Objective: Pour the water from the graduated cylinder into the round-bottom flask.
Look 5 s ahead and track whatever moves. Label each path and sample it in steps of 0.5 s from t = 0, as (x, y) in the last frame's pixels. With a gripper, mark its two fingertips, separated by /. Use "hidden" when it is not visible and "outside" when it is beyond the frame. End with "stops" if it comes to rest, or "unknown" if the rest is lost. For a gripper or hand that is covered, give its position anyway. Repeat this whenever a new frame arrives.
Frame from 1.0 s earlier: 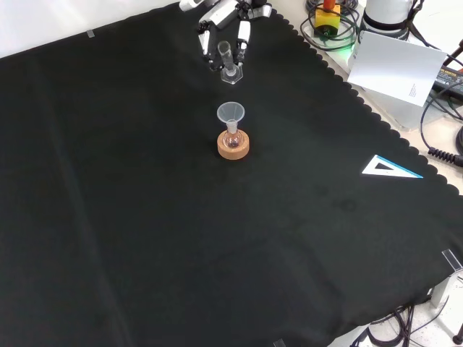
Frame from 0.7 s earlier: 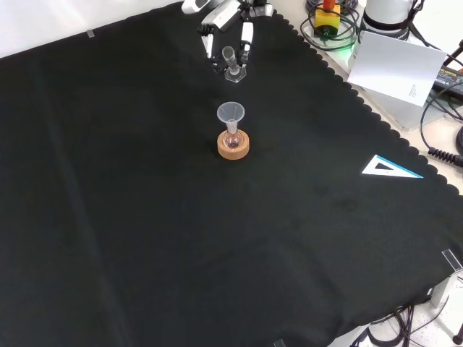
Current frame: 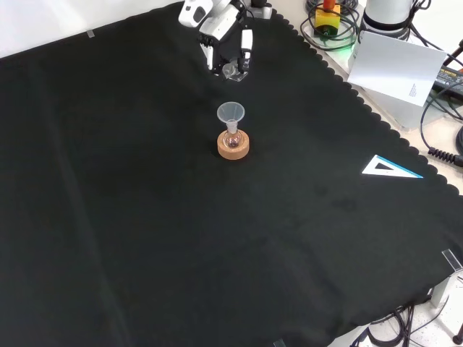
robot gripper: (220, 73)/(242, 70) (220, 77)/(241, 73) (223, 80)/(243, 72) (226, 82)/(246, 73) (227, 83)/(247, 73) (227, 83)/(247, 72) (227, 82)/(247, 72) stops

